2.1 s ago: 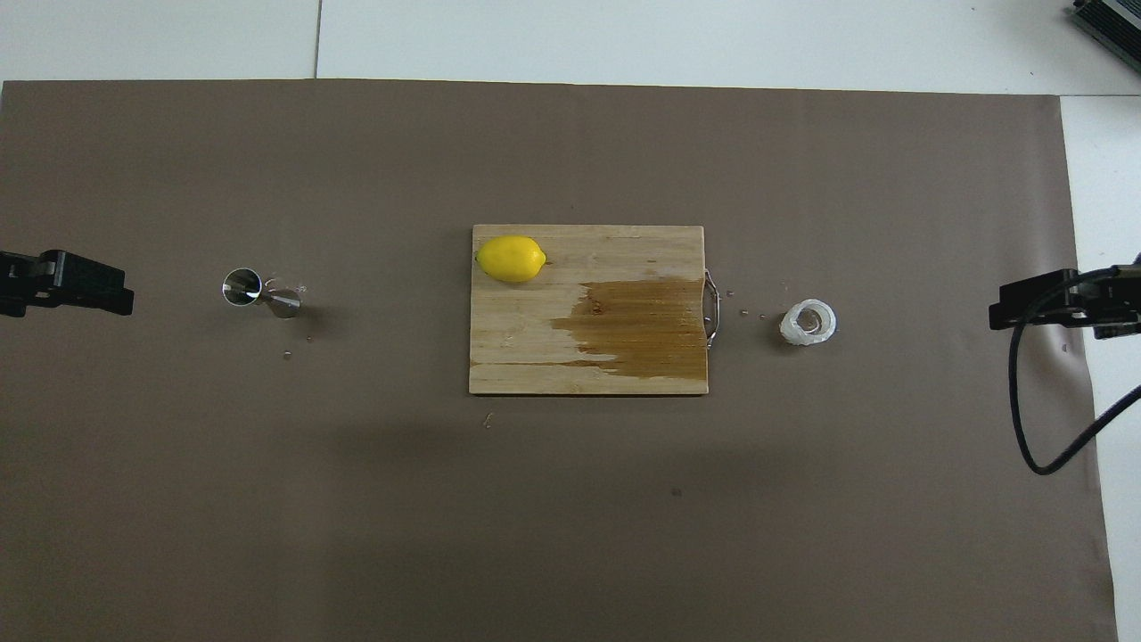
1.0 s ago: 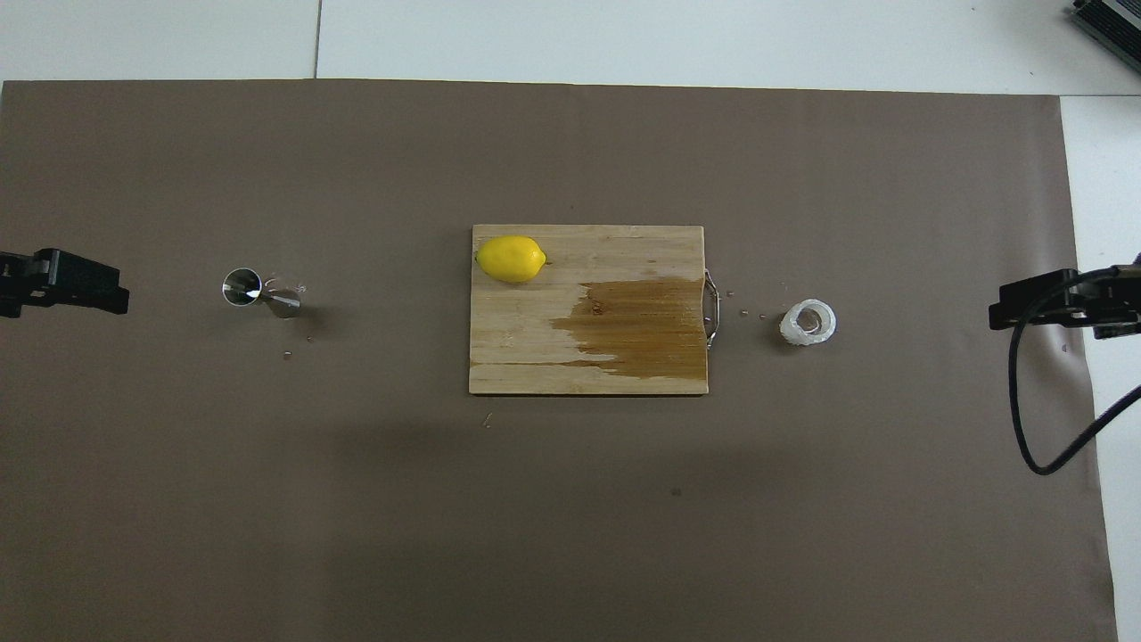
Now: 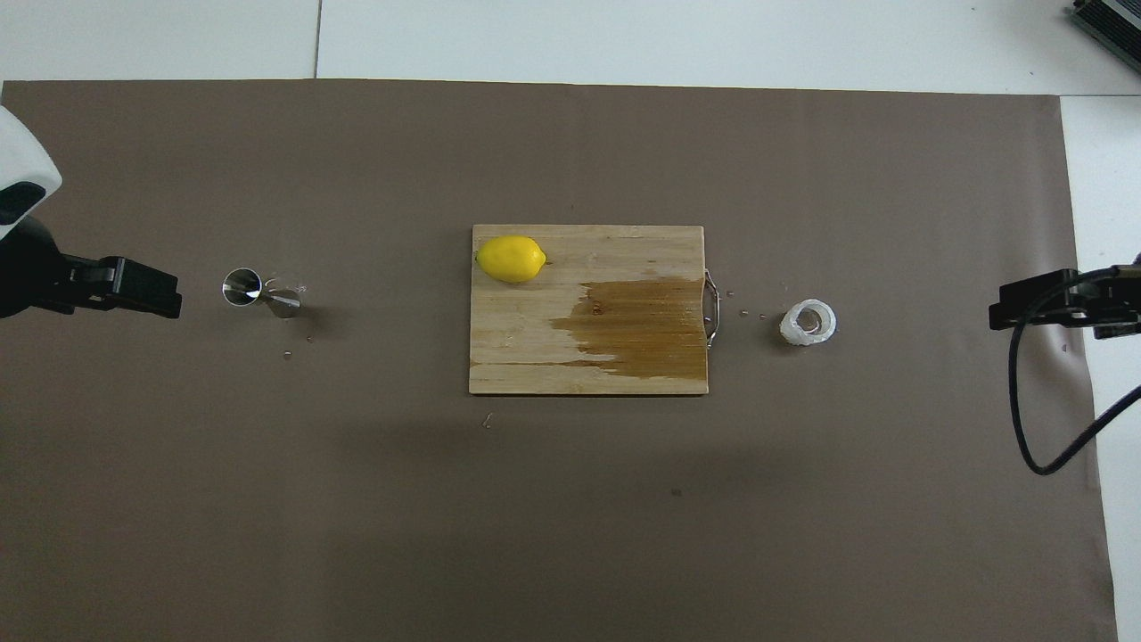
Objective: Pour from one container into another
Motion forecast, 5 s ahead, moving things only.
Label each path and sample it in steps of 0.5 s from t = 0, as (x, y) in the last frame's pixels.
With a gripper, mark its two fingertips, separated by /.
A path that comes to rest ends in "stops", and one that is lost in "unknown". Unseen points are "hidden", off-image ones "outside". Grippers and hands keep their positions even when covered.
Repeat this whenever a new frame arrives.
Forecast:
robot's left gripper: (164, 302)/(62, 299) (158, 278)/(65, 291) (183, 292)/(115, 322) (236, 314)/(186, 364) (237, 275)/(203, 341) (235, 249)/(209, 317) (241, 246)/(217, 313) (249, 254)/(226, 319) (257, 264)/(237, 322) stops

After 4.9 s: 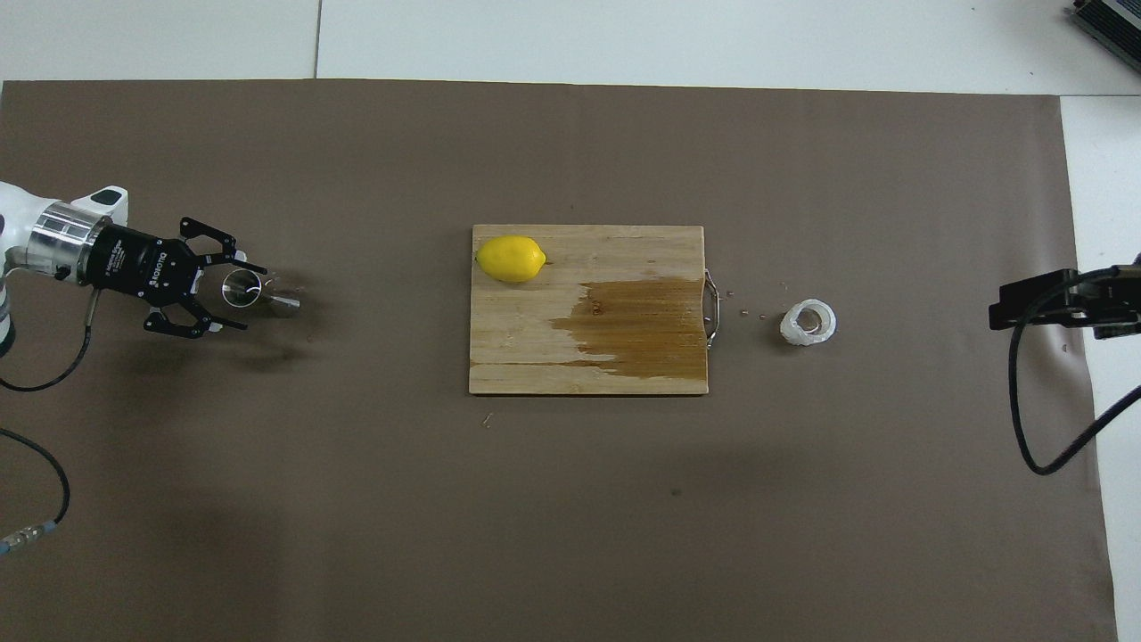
steel jigger: (260, 292) (259, 294) (259, 294) (259, 296) (259, 296) (260, 296) (274, 287) (309, 267) (397, 258) (515, 252) (585, 270)
robot's left gripper: (258, 270)/(241, 321) (259, 274)/(243, 319) (258, 275)/(243, 318) (260, 276)/(246, 315) (260, 278)/(248, 314) (261, 277)/(249, 313) (273, 269)/(261, 306) (307, 242)/(295, 283) (403, 227)/(392, 270) (523, 217)/(518, 260) (599, 228)/(602, 268)

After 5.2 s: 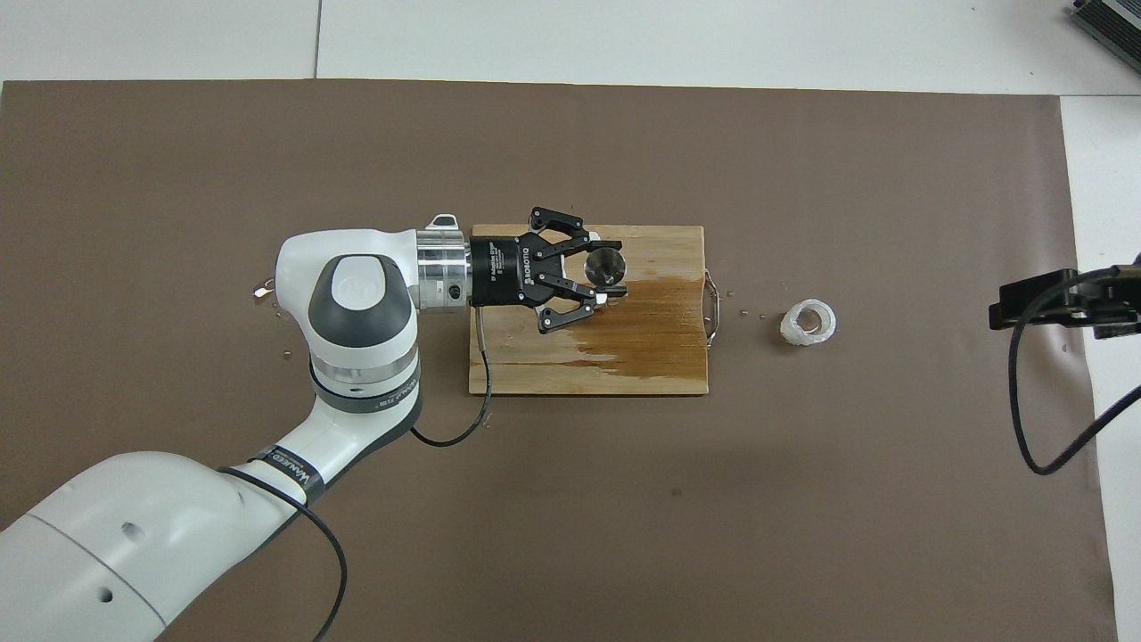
steel jigger: (608, 276) (647, 310) (651, 323) (654, 331) stops
robot's left gripper: (614, 240)/(619, 279) (653, 280)/(663, 317) (656, 296)/(667, 332) (660, 303)/(672, 339) (651, 291)/(669, 350) (664, 294)/(679, 364) (675, 276)/(687, 356) (611, 238)/(607, 322) (565, 253)/(526, 319) (512, 289)/(442, 324) (368, 282)/(289, 296)

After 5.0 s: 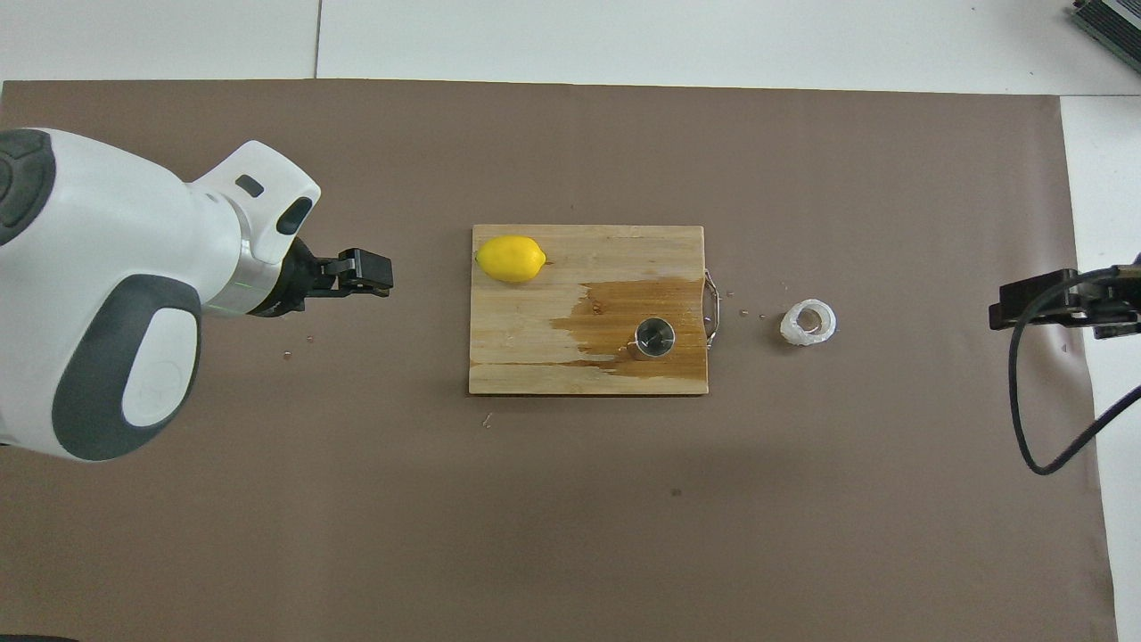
clear shot glass: (808, 323) (808, 323) (808, 323) (808, 323) (808, 323) (808, 323) (808, 323) (808, 323) (807, 322) (802, 317) (780, 300)
robot's left gripper: (383, 282)/(306, 297) (224, 278)/(138, 285) (151, 277)/(50, 277) (146, 291)/(44, 290) (151, 291)/(49, 290) (156, 292)/(53, 290) (152, 293)/(49, 292) (148, 294)/(45, 293) (146, 294)/(43, 293) (128, 290)/(26, 293) (119, 289)/(17, 295)
robot's right gripper: (1098, 325)/(999, 317) (1098, 325)/(999, 317) (1097, 330)/(998, 321) (1119, 359)/(1017, 364) (1094, 355)/(1033, 415) (1037, 314)/(1019, 395) (901, 281)/(901, 348) (828, 289)/(828, 349) (798, 292)/(801, 352) (787, 300)/(788, 333) (768, 284)/(767, 318)

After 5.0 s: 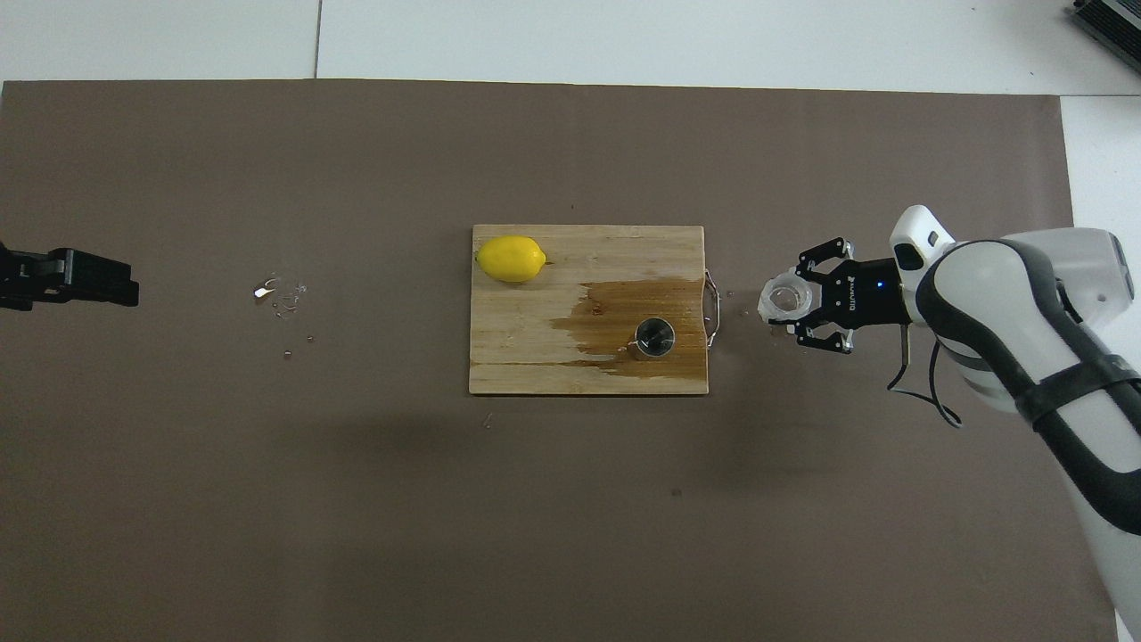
clear shot glass: (786, 300) (726, 307) (713, 317) (702, 327) (697, 334) (691, 337) (686, 339) (686, 339) (688, 338) (693, 332) (695, 318)
robot's right gripper: (772, 284)/(772, 319) (726, 295)/(722, 331) (722, 303)/(717, 342) (719, 306)/(717, 345) (716, 310)/(715, 349) (706, 314)/(705, 354) (706, 315)/(705, 354) (706, 315)/(705, 354) (710, 313)/(708, 353) (712, 310)/(710, 349) (703, 300)/(700, 340)

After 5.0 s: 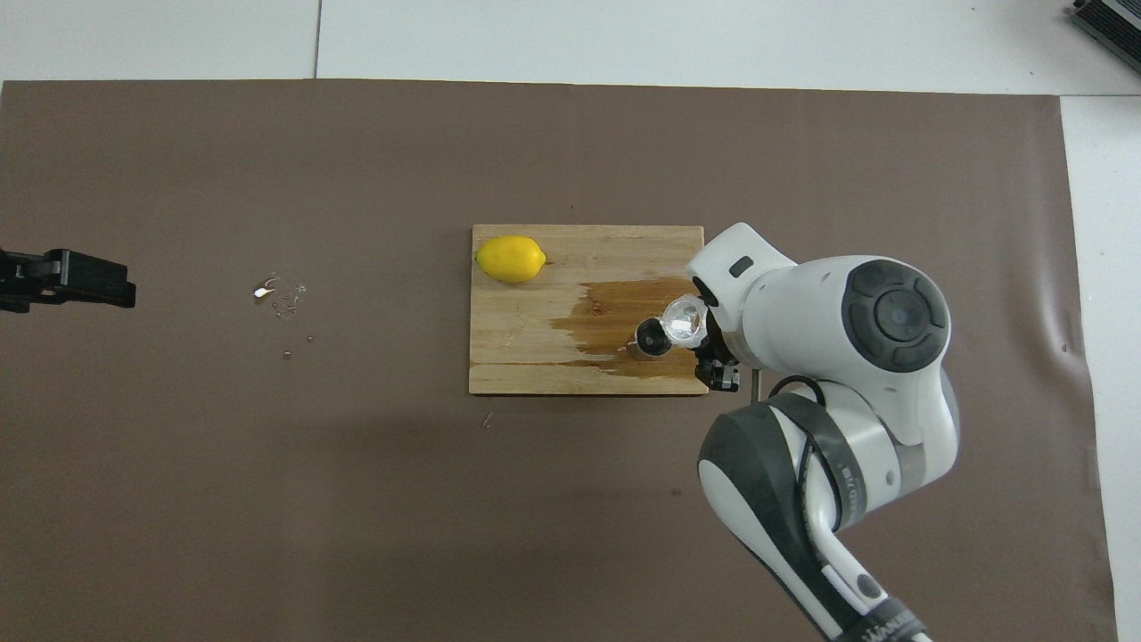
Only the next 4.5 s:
clear shot glass: (686, 321) (775, 291) (799, 304) (815, 316) stops
robot's right gripper: (700, 302)/(697, 342) (769, 274)/(767, 313) (793, 285)/(790, 321) (800, 298)/(796, 332) (805, 297)/(800, 340) (829, 277)/(819, 339) (863, 297)/(841, 354) (896, 346)/(843, 381) (948, 374)/(873, 379) (1087, 338)/(987, 327)

